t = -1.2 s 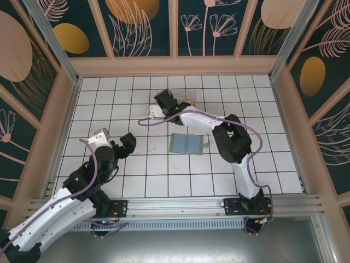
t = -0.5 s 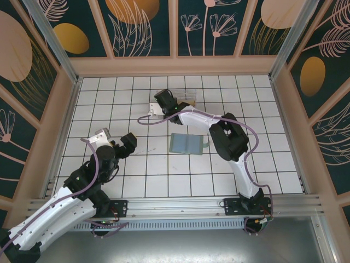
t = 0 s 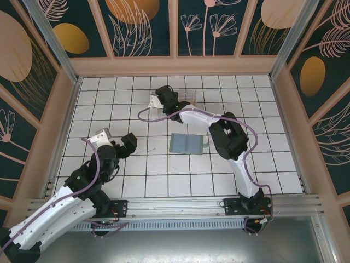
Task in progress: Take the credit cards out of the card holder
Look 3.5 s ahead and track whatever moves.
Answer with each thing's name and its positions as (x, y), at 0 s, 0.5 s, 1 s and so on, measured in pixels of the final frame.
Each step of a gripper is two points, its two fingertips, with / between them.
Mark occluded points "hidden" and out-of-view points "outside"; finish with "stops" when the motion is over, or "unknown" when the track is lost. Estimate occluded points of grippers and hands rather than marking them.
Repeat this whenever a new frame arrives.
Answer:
robot's left gripper: (115, 141)/(132, 134) (116, 141)/(133, 134) (118, 141)/(135, 134) (123, 131)/(141, 124) (100, 118)/(120, 112) (86, 123)/(104, 115) (93, 120)/(112, 117) (93, 121)/(113, 118)
robot's right gripper: (169, 99)/(170, 95) (172, 98)/(173, 93) (173, 92)/(176, 87) (218, 93)/(230, 90) (238, 113)/(258, 118) (243, 118)/(261, 125) (239, 118)/(257, 122) (239, 117)/(257, 121)

